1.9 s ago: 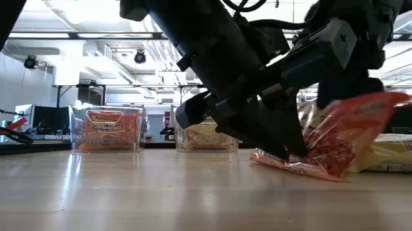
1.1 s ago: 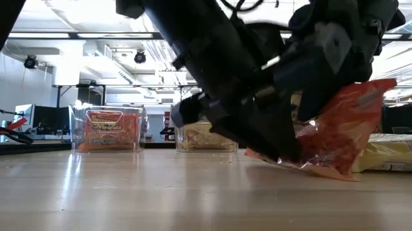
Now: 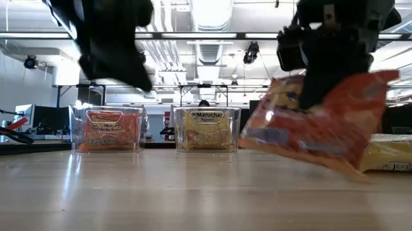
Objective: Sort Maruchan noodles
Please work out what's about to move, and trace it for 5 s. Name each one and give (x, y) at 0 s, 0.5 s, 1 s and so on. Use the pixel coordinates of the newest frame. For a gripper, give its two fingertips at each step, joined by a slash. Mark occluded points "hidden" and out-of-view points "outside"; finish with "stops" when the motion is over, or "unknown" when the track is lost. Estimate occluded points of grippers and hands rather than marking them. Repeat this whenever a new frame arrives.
red-orange noodle packet: (321, 121) (280, 80) (256, 75) (240, 83) (224, 91) (212, 88) (204, 82) (204, 80) (197, 80) (187, 79) (162, 80)
robot's left gripper: (146, 96)/(149, 91) (171, 45)/(171, 27) (191, 53)/(195, 27) (203, 59)/(205, 40) (199, 69)/(198, 50) (202, 66)/(200, 46) (201, 65)/(200, 50) (202, 68)/(201, 58) (202, 67)/(201, 59) (196, 72)/(196, 64) (159, 68)/(161, 64)
robot's right gripper: (303, 108)/(307, 122) (268, 67)/(270, 84) (251, 67)/(249, 78) (244, 77)/(241, 84) (229, 92)/(225, 96) (215, 83)/(211, 87) (207, 78)/(203, 81) (207, 78)/(203, 81) (209, 77)/(207, 82) (232, 62)/(229, 71) (240, 28)/(240, 41)

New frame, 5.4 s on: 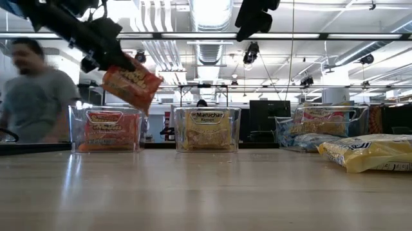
red-orange noodle packet: (131, 83) (117, 91) (109, 114) (107, 126) (107, 128) stops
yellow noodle packet: (375, 153) (375, 153) (375, 153) (375, 153) (375, 153) (375, 153) (375, 153) (374, 152) (344, 151) (286, 150) (259, 149)
robot's left gripper: (132, 72)/(135, 69) (113, 81)/(117, 79) (113, 98)/(118, 95) (103, 113)/(111, 111) (102, 95)/(114, 95) (140, 77)/(148, 67) (155, 76)/(162, 63) (163, 69)/(170, 53) (163, 68)/(170, 53) (163, 69)/(170, 53) (167, 85)/(175, 68)
robot's right gripper: (238, 28)/(239, 41) (233, 40)/(234, 51) (229, 44)/(229, 55) (229, 45)/(230, 55) (235, 48)/(237, 59) (288, 66)/(289, 76) (367, 92)/(349, 103) (389, 126)/(356, 133) (361, 145)/(332, 142) (263, 132)/(265, 128) (257, 111)/(269, 119)

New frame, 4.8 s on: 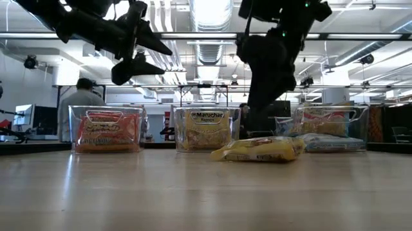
robot's left gripper: (165, 72)/(171, 55) (173, 99)/(182, 82) (191, 116)/(200, 97) (202, 117)/(211, 96) (202, 117)/(211, 97) (201, 124)/(211, 104) (202, 129)/(212, 110) (202, 129)/(211, 109) (201, 130)/(212, 110) (212, 140)/(224, 120) (222, 153)/(235, 135)
robot's right gripper: (251, 109)/(257, 113) (265, 121)/(281, 130) (287, 143)/(303, 149) (281, 132)/(296, 142) (266, 131)/(279, 137) (272, 140)/(283, 144) (279, 129)/(290, 135) (289, 141)/(300, 144) (294, 150)/(305, 150) (285, 166)/(297, 166) (287, 168)/(299, 168)

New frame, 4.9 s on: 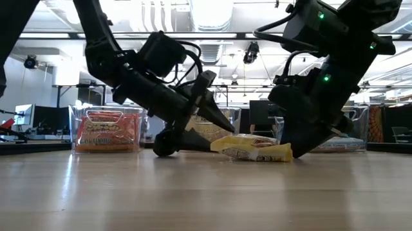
yellow noodle packet: (253, 148) (254, 145) (256, 141) (256, 135) (263, 120) (263, 105) (260, 89) (202, 83) (199, 95) (200, 108) (203, 120)
robot's left gripper: (219, 151)/(233, 132) (234, 150)/(247, 130) (239, 143)/(248, 128) (241, 137)/(247, 125) (249, 118)/(254, 106) (253, 113)/(259, 102) (247, 88)/(252, 79) (194, 82)/(198, 77) (187, 95)/(188, 93) (191, 107)/(192, 105) (197, 114)/(197, 113)
robot's right gripper: (286, 168)/(298, 168) (288, 169)/(299, 168) (288, 169)/(299, 168) (302, 132)/(310, 137) (308, 120)/(315, 127) (331, 125)/(334, 132) (351, 132)/(350, 136) (341, 132)/(342, 135) (313, 128)/(319, 132) (308, 127)/(315, 129) (308, 127)/(315, 130)

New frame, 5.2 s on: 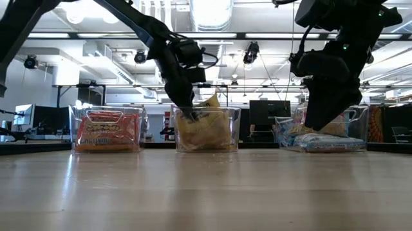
robot's left gripper: (194, 119)/(193, 118) (189, 119)/(189, 118) (195, 103)/(195, 101) (165, 74)/(166, 70) (123, 54)/(126, 47) (102, 63)/(104, 53) (107, 62)/(109, 52) (108, 63)/(110, 53) (109, 78)/(112, 69) stops
robot's right gripper: (308, 127)/(315, 130) (308, 127)/(315, 130) (308, 127)/(315, 130) (308, 127)/(315, 130) (308, 127)/(315, 130) (308, 127)/(315, 130) (308, 127)/(315, 129) (308, 127)/(315, 129) (307, 126)/(315, 129) (282, 99)/(288, 107) (269, 19)/(270, 34)

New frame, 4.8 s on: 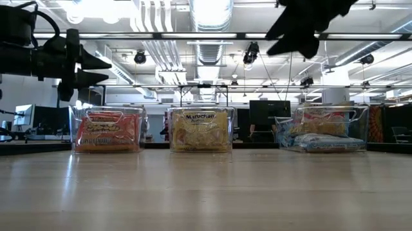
robot's right gripper: (266, 41)/(267, 55) outside/(262, 14) (264, 26)/(270, 31) (270, 28)/(276, 29) (287, 21)/(289, 28) (308, 5)/(302, 19) (328, 32)/(319, 44) (321, 40)/(316, 51) (313, 55)/(311, 63) stops

